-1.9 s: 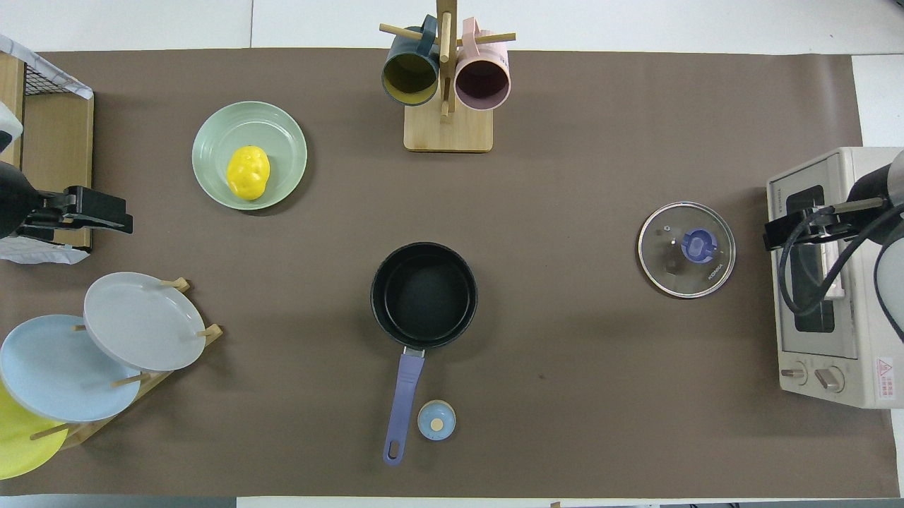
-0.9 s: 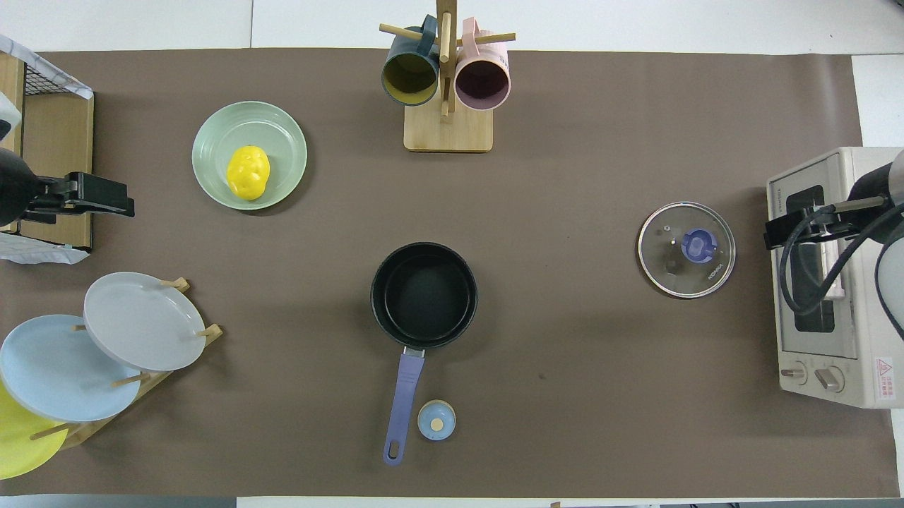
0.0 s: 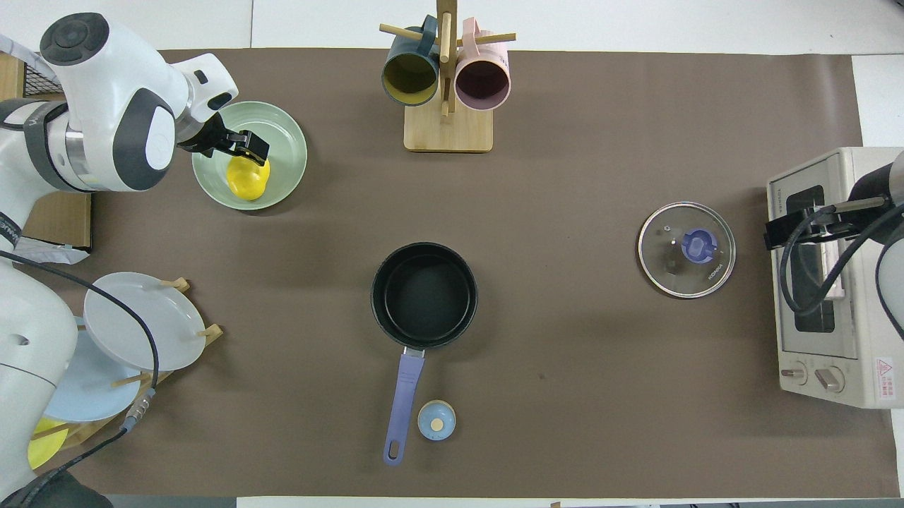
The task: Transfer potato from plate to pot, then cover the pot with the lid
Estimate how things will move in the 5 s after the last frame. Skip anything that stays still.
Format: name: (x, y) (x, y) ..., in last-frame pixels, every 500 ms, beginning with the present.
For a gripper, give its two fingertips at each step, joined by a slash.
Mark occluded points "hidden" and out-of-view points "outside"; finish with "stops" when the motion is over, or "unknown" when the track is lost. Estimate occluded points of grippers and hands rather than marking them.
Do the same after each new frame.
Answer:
yellow potato: (249, 172) (247, 174) (243, 174) (259, 156) (356, 234) (417, 291) (427, 307) stops
robot's left gripper: (258, 157)/(210, 149) (263, 162)/(216, 153) (259, 163)/(228, 157) (277, 137)/(239, 140) (407, 221)/(369, 225) (433, 277)/(398, 278) (439, 291)/(405, 292) (443, 299)/(410, 300) (446, 295)/(399, 296) (322, 203)/(254, 212) (118, 179)/(45, 180)

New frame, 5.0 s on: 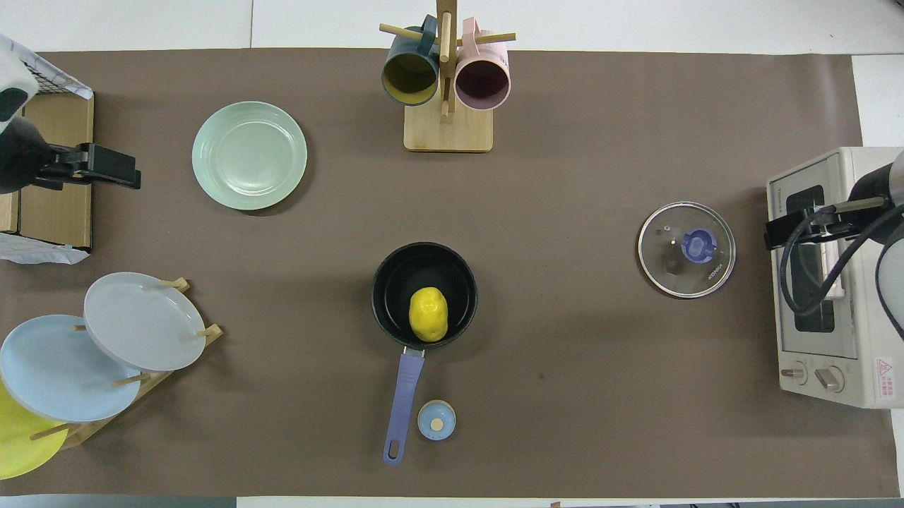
robot's left gripper: (121, 178)/(47, 180) (114, 196)/(40, 197) (100, 220)/(23, 222) (107, 222)/(31, 224) (107, 222)/(30, 224) (105, 223)/(28, 224) (105, 223)/(28, 224) (102, 222)/(25, 224) stops
robot's right gripper: (844, 231)/(770, 241) (844, 231)/(770, 241) (844, 231)/(770, 241) (844, 231)/(770, 241) (844, 231)/(770, 241) (791, 219)/(724, 239) (731, 209)/(681, 233) (720, 235)/(674, 257) (722, 242)/(678, 262) (712, 236)/(671, 255) (708, 239)/(677, 254)

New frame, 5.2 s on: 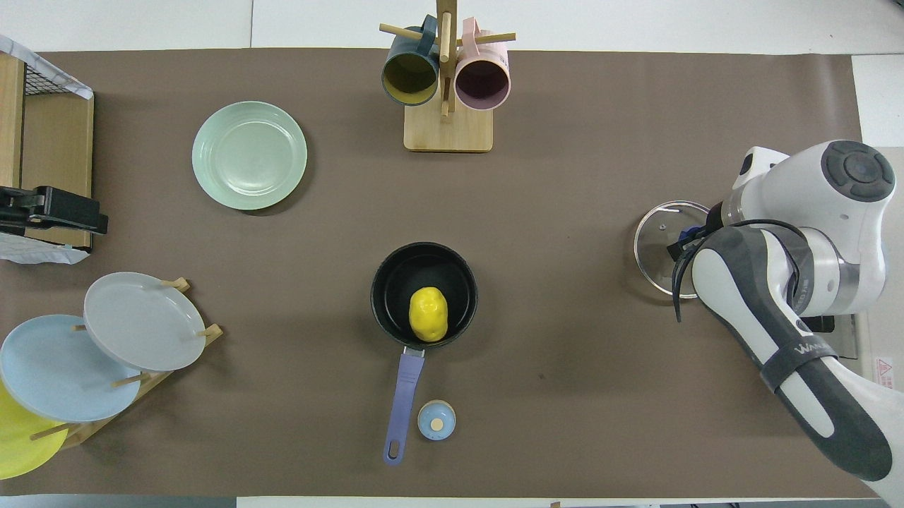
glass lid with blue knob: (682, 250) (583, 250) (507, 279) (466, 301) (446, 299) (429, 294) stops
robot's right gripper: (707, 236)/(676, 251) (620, 228)/(583, 242) (533, 272)/(492, 279) (491, 299)/(449, 304) (472, 291)/(430, 297) (452, 283)/(412, 287) (445, 281)/(406, 286) (437, 288)/(398, 291) stops

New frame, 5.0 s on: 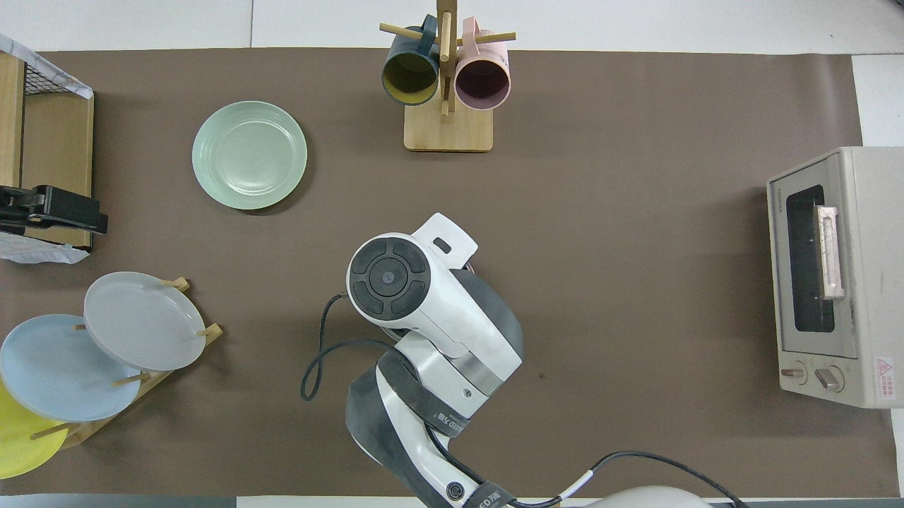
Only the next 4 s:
robot's right gripper: (442, 290)/(404, 293) (451, 284)/(395, 289) (510, 232)/(446, 226) (674, 193)/(602, 197) (803, 230)/(731, 244) (806, 241)/(734, 257) (819, 239)/(745, 253) (832, 238)/(758, 250) (835, 227)/(760, 240)

